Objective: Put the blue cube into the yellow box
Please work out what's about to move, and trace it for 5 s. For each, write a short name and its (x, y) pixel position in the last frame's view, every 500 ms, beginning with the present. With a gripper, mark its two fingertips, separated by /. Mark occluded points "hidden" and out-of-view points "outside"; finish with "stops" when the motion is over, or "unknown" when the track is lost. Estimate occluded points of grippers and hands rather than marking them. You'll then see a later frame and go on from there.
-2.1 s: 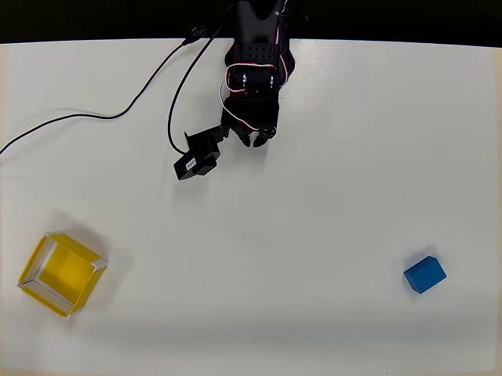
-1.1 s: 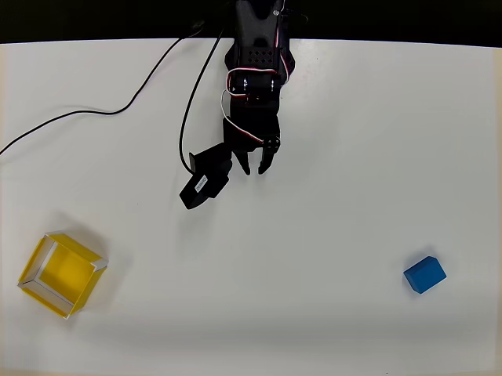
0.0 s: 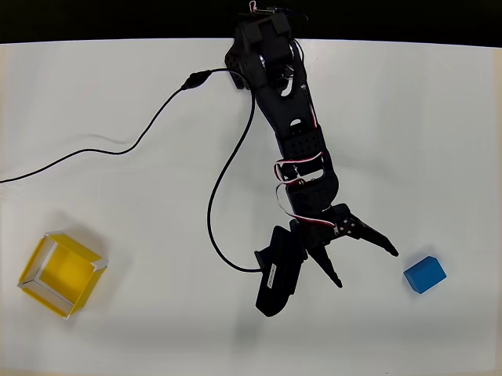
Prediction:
gripper: (341, 285)/(394, 268) (367, 294)/(423, 272) (387, 293)/(437, 268) (401, 293)/(450, 267) (409, 291)/(455, 264) (416, 290)/(460, 264) (419, 285)/(458, 260) (419, 287)/(452, 265) (419, 288)/(447, 268) (414, 291)/(439, 272) (408, 295)/(432, 277)

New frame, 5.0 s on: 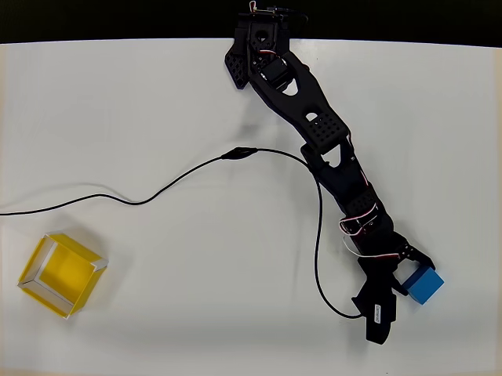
blue cube: (423, 284) (399, 302) (363, 316) (315, 322) (227, 308) (132, 263) (88, 253) (57, 253) (47, 266) (47, 268) (58, 263)
gripper: (408, 295)/(432, 277) (385, 311)/(410, 295) (345, 325)/(373, 311) (302, 330)/(335, 321) (208, 309)/(244, 313) (107, 245)/(138, 267) (66, 220)/(91, 246) (44, 242)/(69, 268) (36, 254)/(60, 279) (33, 259)/(56, 283) (29, 257)/(54, 285)

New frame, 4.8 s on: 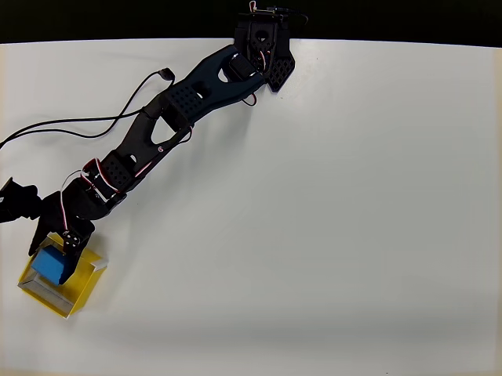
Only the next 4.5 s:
blue cube: (50, 265) (70, 259) stops
gripper: (28, 257)/(52, 283) (30, 257)/(54, 284) (60, 254)/(78, 272) (112, 260)/(129, 272) (194, 226)/(205, 230) (240, 184)/(240, 184) (247, 167)/(247, 167) (247, 146)/(247, 146) stops

